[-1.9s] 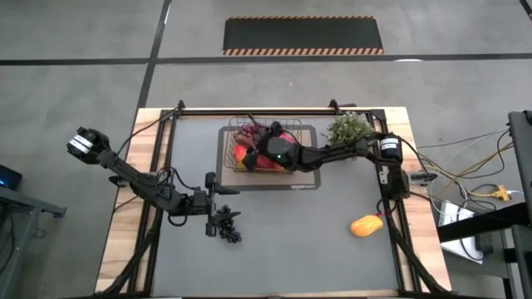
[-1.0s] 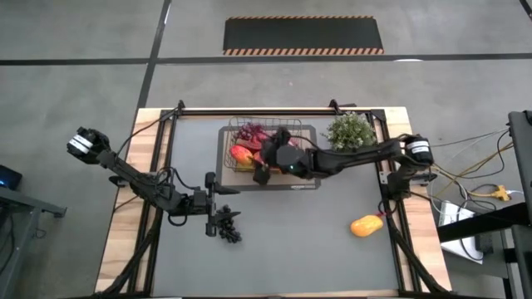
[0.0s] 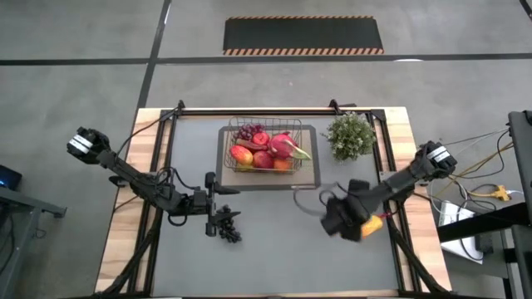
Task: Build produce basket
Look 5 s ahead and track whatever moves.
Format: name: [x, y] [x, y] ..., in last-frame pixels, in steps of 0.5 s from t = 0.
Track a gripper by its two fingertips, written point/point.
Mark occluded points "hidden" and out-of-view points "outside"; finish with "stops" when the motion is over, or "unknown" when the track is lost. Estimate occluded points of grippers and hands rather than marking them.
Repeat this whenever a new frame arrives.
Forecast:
yellow-orange mango: [367, 225] [367, 224] [367, 224] [343, 225] [291, 191] [274, 140] [268, 128] stops
robot's left gripper: [240, 194]/[241, 211] [240, 194]/[241, 211] [240, 194]/[241, 212] [240, 194]/[241, 211] [240, 194]/[240, 211] [240, 194]/[240, 211] [240, 194]/[240, 211] [240, 194]/[240, 211] [240, 194]/[240, 211] [248, 217]/[251, 228] [224, 222]/[236, 228]
robot's right gripper: [353, 220]/[356, 204] [367, 237]/[364, 221] [363, 238]/[360, 223] [357, 238]/[355, 229] [276, 197]/[280, 188] [268, 123]/[275, 119] [265, 118]/[274, 113] [259, 122]/[273, 112] [264, 189]/[267, 173] [286, 230]/[282, 217] [288, 229]/[285, 216]

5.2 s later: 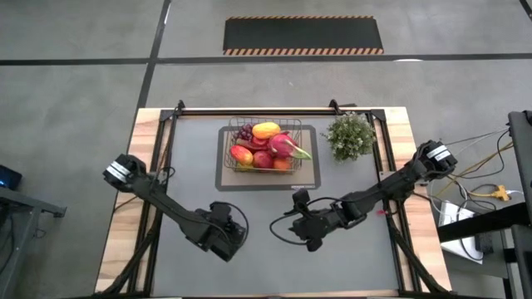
black grape bunch: hidden hidden hidden [238, 219] [256, 198] [263, 160] [259, 142] [255, 138] stops
robot's left gripper: [222, 219]/[235, 225] [221, 220]/[232, 225] [226, 223]/[229, 225] [234, 221]/[236, 223] [250, 199]/[251, 201] [261, 160]/[262, 162] [255, 136]/[257, 137] [253, 133]/[258, 138] [248, 175]/[250, 184] [236, 190]/[235, 200] [211, 178]/[211, 187]
robot's right gripper: [288, 229]/[285, 216] [288, 229]/[285, 216] [288, 229]/[285, 216] [291, 229]/[288, 216] [294, 230]/[290, 217] [297, 227]/[294, 214] [298, 226]/[296, 212] [298, 226]/[295, 213] [301, 226]/[298, 212] [298, 197]/[297, 184] [323, 181]/[323, 170]

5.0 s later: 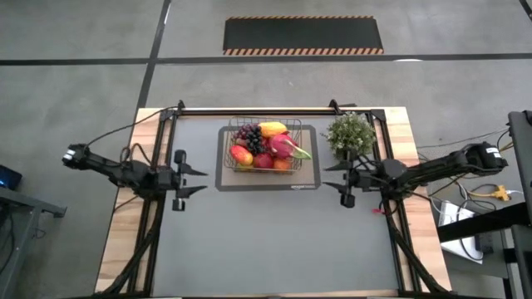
robot's left gripper: [211, 178]/[211, 187] [210, 179]/[209, 188] [213, 183]/[213, 191] [215, 185]/[215, 194] [216, 187]/[216, 195] [217, 188]/[217, 196] stops
robot's right gripper: [323, 181]/[323, 170] [337, 168]/[339, 157] [355, 159]/[358, 149] [360, 136]/[365, 129] [339, 163]/[342, 154] [337, 170]/[338, 162] stops

